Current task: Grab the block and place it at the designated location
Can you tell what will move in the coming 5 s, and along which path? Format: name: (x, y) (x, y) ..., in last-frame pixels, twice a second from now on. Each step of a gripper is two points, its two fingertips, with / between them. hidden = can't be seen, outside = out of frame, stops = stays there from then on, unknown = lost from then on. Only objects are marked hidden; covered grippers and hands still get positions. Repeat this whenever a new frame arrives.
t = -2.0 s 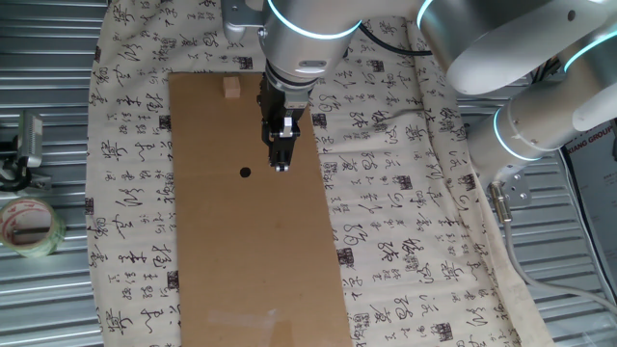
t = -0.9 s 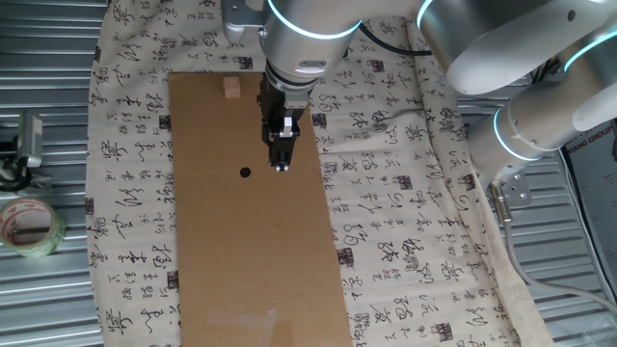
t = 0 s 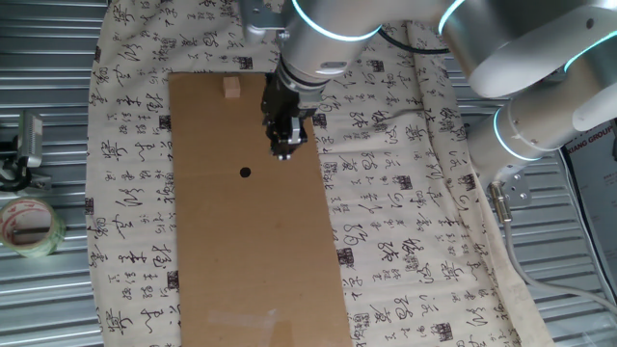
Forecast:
gripper: (274, 153)/(267, 121) (269, 140)/(268, 136) (268, 138)/(268, 138) (269, 139)/(269, 139) (269, 141)/(269, 141) (271, 135)/(271, 135) (273, 131)/(273, 131) (273, 126)/(273, 126) (273, 125)/(273, 125) (273, 119)/(273, 119) (269, 113)/(269, 113)

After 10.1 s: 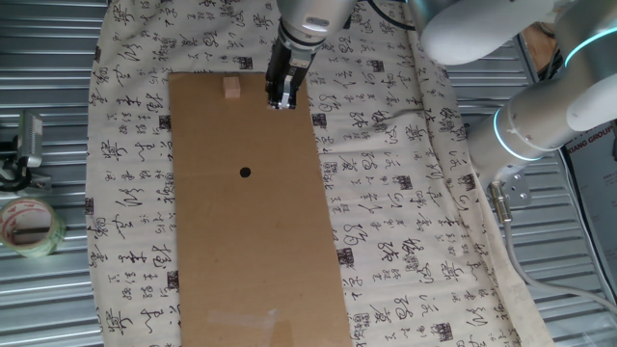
gripper: (271, 104)/(271, 104) (270, 105)/(270, 105) (270, 104)/(270, 104) (266, 102)/(266, 102) (256, 100)/(256, 100) (248, 91)/(248, 91) (247, 89)/(247, 89) (244, 86)/(244, 86) (240, 83)/(240, 83) (241, 83)/(241, 83) (241, 87)/(237, 74)

